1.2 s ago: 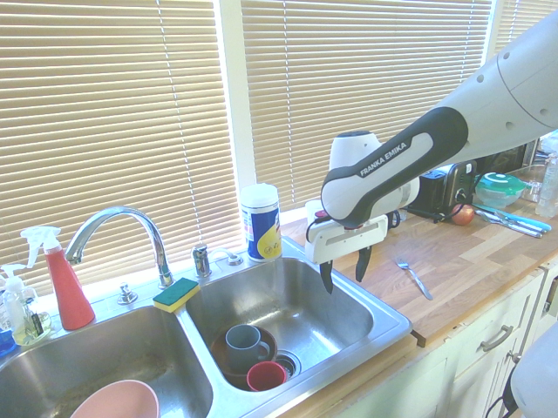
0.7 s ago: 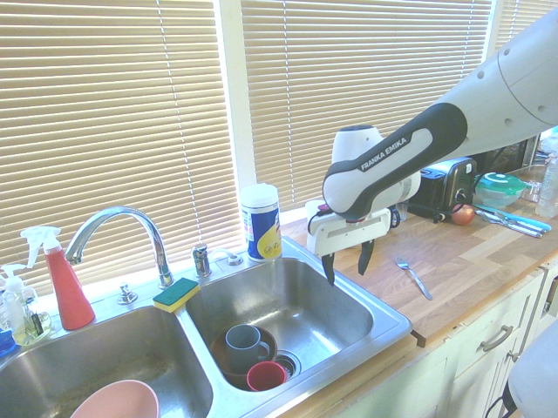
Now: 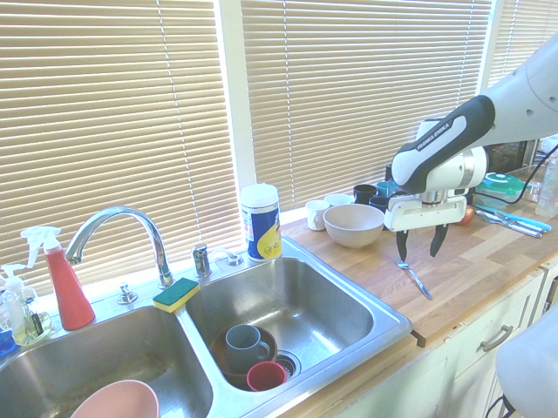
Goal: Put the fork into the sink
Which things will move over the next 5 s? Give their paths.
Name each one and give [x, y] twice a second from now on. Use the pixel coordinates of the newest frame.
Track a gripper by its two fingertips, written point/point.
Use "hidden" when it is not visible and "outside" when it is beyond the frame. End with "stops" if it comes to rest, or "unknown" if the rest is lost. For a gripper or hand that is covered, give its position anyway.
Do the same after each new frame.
silver fork: [414, 278] [414, 278] [413, 278] [411, 279] [408, 279] [398, 245] [359, 237] [293, 273] [271, 318] [283, 332] [291, 342]
robot gripper: [403, 261]/[432, 256] [396, 272]/[424, 267] [397, 274]/[418, 270] [399, 275]/[411, 273] [403, 275]/[407, 274] [392, 242]/[397, 241] [353, 233]/[357, 232] [286, 268]/[291, 267] [265, 312]/[270, 312] [277, 326]/[282, 325] [285, 336]/[289, 334]

